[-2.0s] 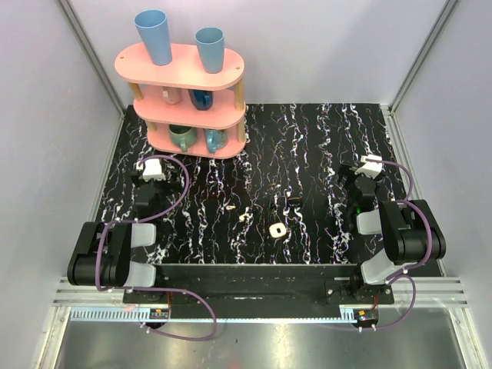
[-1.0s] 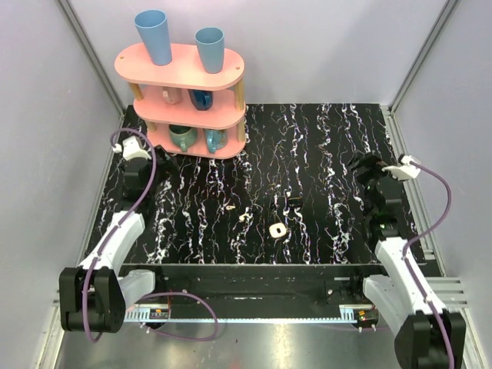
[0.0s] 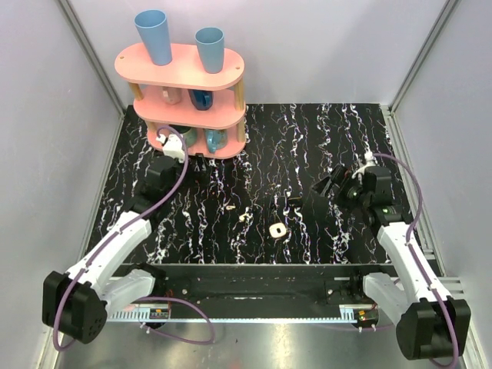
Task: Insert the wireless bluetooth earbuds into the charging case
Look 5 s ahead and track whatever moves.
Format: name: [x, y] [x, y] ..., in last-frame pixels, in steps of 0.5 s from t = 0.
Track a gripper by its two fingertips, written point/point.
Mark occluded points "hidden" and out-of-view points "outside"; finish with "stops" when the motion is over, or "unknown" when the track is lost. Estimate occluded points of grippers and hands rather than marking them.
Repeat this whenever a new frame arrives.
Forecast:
right gripper: [314, 188]/[338, 167] [301, 207]/[320, 182] [290, 222]/[304, 195] [284, 223]/[298, 195] [283, 223]/[296, 196] [282, 222]/[295, 196] [281, 222]/[293, 196] [277, 222]/[290, 197] [273, 223]/[287, 198] [272, 225]/[285, 200] [271, 227]/[283, 201]

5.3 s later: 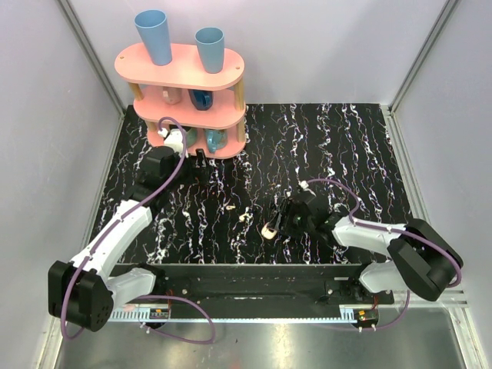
white earbud charging case: [269, 231] [267, 231] [271, 236] [276, 243] [275, 246] [274, 246] [274, 246] [272, 246] [274, 245] [277, 244] hidden
left gripper: [200, 150]/[205, 181] [201, 151]/[206, 181] [208, 169]/[219, 193] [222, 195]/[238, 213] [245, 210]/[253, 237] [254, 209]/[255, 238] [253, 204]/[252, 233] [246, 198]/[245, 227] [242, 197]/[241, 225] [237, 195]/[236, 223] [232, 195]/[231, 222]
right gripper: [270, 228]/[281, 202] [268, 227]/[278, 204] [269, 228]/[277, 206] [273, 230]/[278, 207] [290, 238]/[298, 213] [287, 246]/[299, 222] [278, 247]/[288, 224] [269, 245]/[274, 221] [266, 249]/[264, 223] [264, 254]/[254, 228] [261, 259]/[252, 232]

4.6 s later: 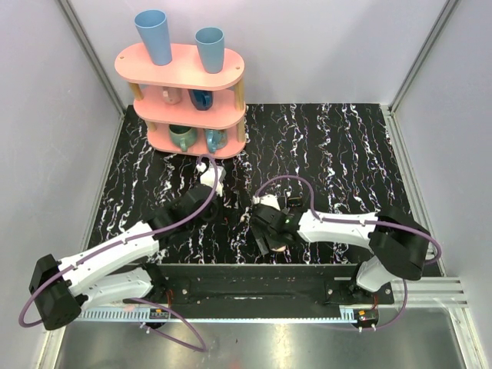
left gripper: [237, 194]/[235, 223] [230, 195]/[230, 222] [224, 195]/[224, 221] [220, 195]/[222, 220] [217, 195]/[221, 219] [216, 195]/[220, 219] [219, 195]/[223, 219] [223, 195]/[226, 219] stops
right gripper: [264, 253]/[253, 226] [260, 261]/[252, 234] [257, 268]/[251, 241] [251, 264]/[243, 239] [245, 258]/[236, 234] [248, 239]/[240, 217] [264, 232]/[251, 213] [283, 234]/[266, 216] [291, 243]/[271, 224] [292, 247]/[271, 228] [290, 247]/[271, 230]

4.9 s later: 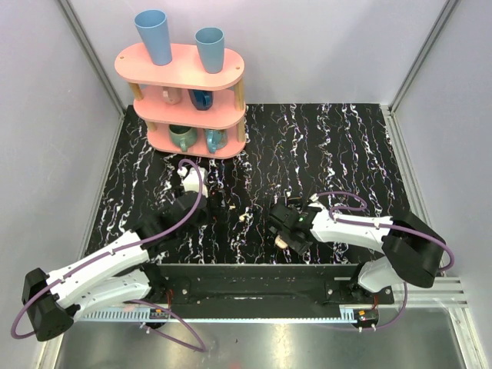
white earbud charging case: [282, 241] [281, 241] [279, 239] [277, 231] [273, 212] [264, 194] [261, 189] [259, 188] stops
left gripper: [225, 196]/[228, 219] [225, 196]/[228, 219] [222, 195]/[226, 219] [226, 199]/[226, 221] [239, 210]/[229, 230] [252, 214]/[237, 235] [257, 209]/[243, 230] [261, 201]/[248, 221] [262, 196]/[250, 216] [262, 194]/[252, 212] [261, 193]/[253, 210]
right gripper: [291, 247]/[271, 230] [289, 245]/[271, 230] [286, 242]/[272, 230] [283, 234]/[271, 224] [278, 216]/[268, 205] [269, 199]/[263, 188] [265, 193]/[261, 182] [264, 192]/[259, 181] stops

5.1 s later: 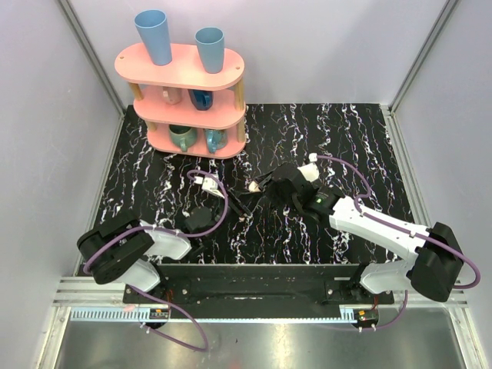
white earbud charging case: [255, 187] [254, 186] [254, 186] [254, 186] [254, 186] [252, 183] [247, 179] [251, 194] [251, 203] stops
left gripper: [261, 193]/[253, 209] [260, 192]/[254, 207] [259, 191]/[255, 204] [259, 190]/[257, 201] [259, 190]/[258, 198] [256, 187]/[256, 193] [248, 183]/[252, 187] [250, 195]/[254, 200] [249, 201]/[253, 209] stops
right gripper: [261, 190]/[255, 181] [260, 190]/[254, 180] [260, 190]/[254, 180] [260, 190]/[254, 180] [260, 190]/[254, 180] [265, 189]/[259, 177] [275, 186]/[269, 172] [275, 203]/[261, 189] [270, 212]/[256, 202] [267, 213]/[254, 204] [264, 211]/[253, 203]

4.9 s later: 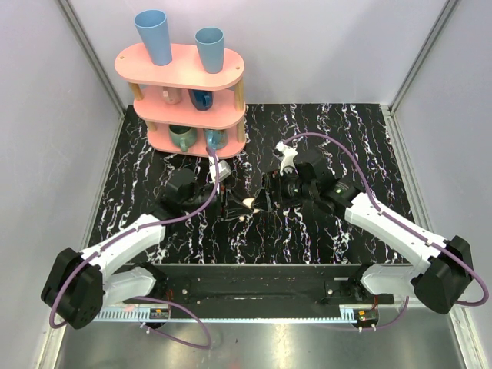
white earbud charging case: [250, 204] [249, 204] [249, 205] [248, 206] [249, 211] [247, 204] [246, 201] [246, 201] [246, 201] [245, 198] [244, 194]
left gripper: [248, 202]/[252, 211] [246, 202]/[251, 211] [245, 202]/[250, 212] [244, 203]/[249, 214] [244, 208]/[249, 218] [243, 202]/[248, 210] [242, 200]/[248, 208] [242, 200]/[247, 208] [241, 199]/[247, 208] [241, 197]/[247, 205] [242, 193]/[248, 201]
right gripper: [264, 211]/[253, 203] [262, 210]/[251, 203] [262, 208]/[251, 200] [263, 203]/[252, 192] [265, 195]/[254, 185] [262, 206]/[251, 197] [261, 207]/[249, 200] [260, 205]/[248, 197] [260, 203]/[248, 194] [260, 205]/[248, 197] [262, 207]/[250, 198]

